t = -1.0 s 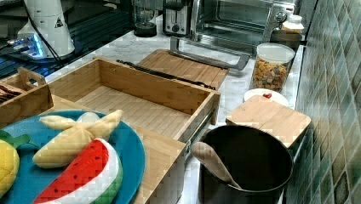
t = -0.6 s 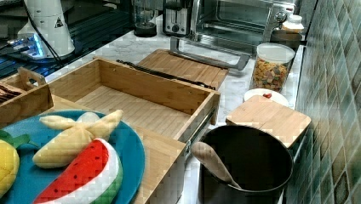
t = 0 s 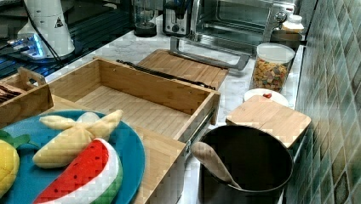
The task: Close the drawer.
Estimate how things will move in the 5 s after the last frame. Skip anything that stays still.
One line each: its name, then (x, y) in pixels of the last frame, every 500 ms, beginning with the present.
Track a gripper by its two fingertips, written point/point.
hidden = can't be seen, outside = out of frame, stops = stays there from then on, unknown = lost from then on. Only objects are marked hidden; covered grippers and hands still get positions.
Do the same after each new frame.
black robot gripper: outside outside (201, 97)/(205, 96) (194, 88)/(196, 87) (185, 86)/(187, 86) (177, 87)/(180, 87) (169, 89)/(172, 89) stops

